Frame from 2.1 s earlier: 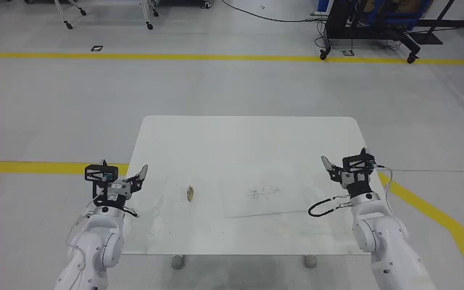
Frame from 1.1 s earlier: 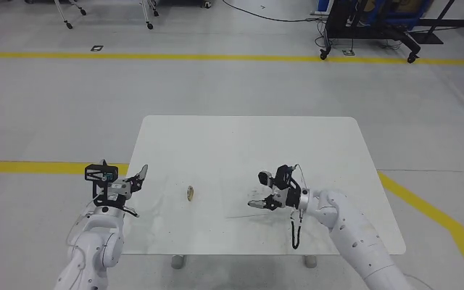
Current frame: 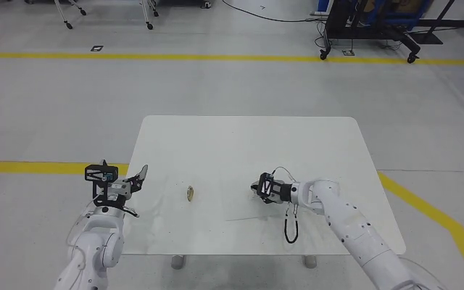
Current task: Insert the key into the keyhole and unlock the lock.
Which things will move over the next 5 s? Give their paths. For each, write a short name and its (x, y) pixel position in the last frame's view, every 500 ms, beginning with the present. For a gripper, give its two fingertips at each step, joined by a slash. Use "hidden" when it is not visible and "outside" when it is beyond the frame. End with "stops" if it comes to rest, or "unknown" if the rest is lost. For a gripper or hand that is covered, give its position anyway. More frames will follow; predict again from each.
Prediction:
small silver key: hidden (262, 173) (267, 165) (274, 155) (273, 150) (261, 153) (248, 155) (242, 157) (240, 158) (237, 157) (234, 161)
robot's left gripper: (106, 161)/(153, 167) (106, 161)/(153, 167) (106, 161)/(153, 167) (145, 157)/(170, 160) (188, 155)/(196, 157) (234, 158)/(229, 162) (233, 158)/(228, 159) (238, 160)/(237, 161) (239, 157)/(239, 158) (235, 154)/(235, 154) (235, 154)/(235, 154)
robot's right gripper: (251, 190)/(251, 190) (257, 176)/(257, 176) (266, 153)/(266, 153) (272, 151)/(272, 151) (282, 144)/(282, 144) (259, 146)/(259, 146) (253, 149)/(253, 149) (244, 151)/(244, 151) (242, 153)/(242, 153) (241, 154)/(241, 153) (245, 160)/(242, 155)

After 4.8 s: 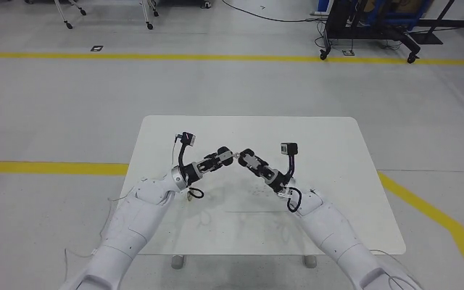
small silver key: (234, 155) (235, 170) (239, 178) (246, 174) (254, 169) (268, 161) stops
robot's left gripper: (233, 152)/(233, 152) (236, 167)/(236, 167) (244, 175)/(244, 176) (242, 173)/(243, 174) (234, 163)/(239, 171) (229, 162)/(238, 174) (173, 170)/(203, 191) (182, 187)/(209, 202) (193, 189)/(193, 190) (196, 187)/(197, 188) (191, 187)/(198, 191)
robot's right gripper: (246, 157)/(241, 154) (243, 183)/(250, 167) (243, 180)/(244, 173) (243, 176)/(243, 176) (251, 172)/(251, 172) (271, 161)/(271, 161) stops

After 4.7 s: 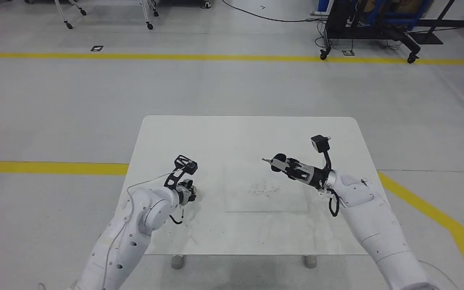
small silver key: (268, 161) (268, 161) (266, 160) (262, 156) (258, 150) (251, 145) (241, 147) (243, 148) (257, 133) (259, 137) (257, 144)
brass padlock: (191, 191) (192, 184) (199, 177) (214, 169) (225, 167) (234, 168) (234, 168) (229, 168) (230, 165) (233, 158) (237, 149)
robot's left gripper: (194, 187)/(197, 189) (193, 188)/(194, 188) (203, 167)/(204, 167) (214, 163)/(214, 164) (221, 162)/(221, 162) (235, 166)/(235, 166) (236, 164)/(236, 163) (234, 160)/(234, 159) (237, 163)/(237, 162) (240, 144)/(240, 144) (241, 143)/(241, 143)
robot's right gripper: (271, 161)/(271, 161) (271, 161)/(271, 161) (271, 161)/(271, 161) (268, 159)/(268, 158) (264, 150)/(264, 150) (257, 139)/(257, 139) (243, 148)/(242, 147) (249, 147)/(249, 147) (260, 136)/(260, 136) (261, 143)/(261, 143) (261, 144)/(261, 144)

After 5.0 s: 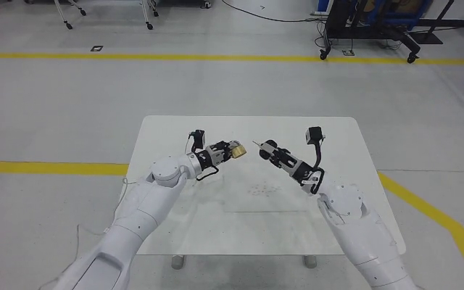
small silver key: (257, 144) (253, 148) (250, 151) (248, 152) (249, 151) (249, 150) (249, 148) (249, 146) (250, 144) stops
brass padlock: (237, 149) (238, 146) (239, 143) (240, 142) (240, 141) (240, 141) (241, 141) (243, 139) (244, 137) (245, 135) (247, 135)
robot's left gripper: (241, 143)/(241, 143) (243, 138)/(243, 138) (240, 136)/(240, 135) (242, 135)/(242, 135) (243, 136)/(243, 135) (240, 133)/(240, 133) (243, 133)/(243, 133) (246, 134)/(246, 134) (243, 126)/(243, 126) (246, 124)/(246, 124) (250, 127)/(250, 127)
robot's right gripper: (261, 144)/(261, 144) (251, 153)/(251, 154) (250, 153)/(250, 153) (252, 152)/(252, 152) (252, 150)/(252, 150) (251, 150)/(251, 150) (252, 147)/(252, 147) (250, 144)/(250, 145) (249, 139)/(254, 153) (265, 136)/(246, 155) (255, 142)/(253, 144)

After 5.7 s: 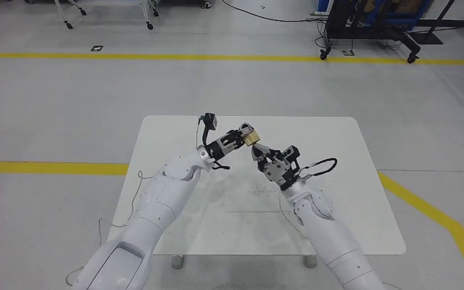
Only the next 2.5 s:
small silver key: (254, 144) (252, 145) (266, 176) (267, 185) (263, 187) (259, 189)
brass padlock: (250, 136) (248, 135) (261, 166) (263, 176) (262, 178) (260, 180)
robot's left gripper: (254, 128)/(254, 128) (252, 124)/(252, 124) (261, 155)/(262, 155) (263, 182)/(264, 182) (255, 171)/(273, 162) (237, 134)/(259, 127)
robot's right gripper: (254, 143)/(254, 143) (266, 137)/(255, 147) (324, 129)/(297, 151) (325, 129)/(298, 151) (325, 129)/(298, 151) (358, 122)/(324, 138)

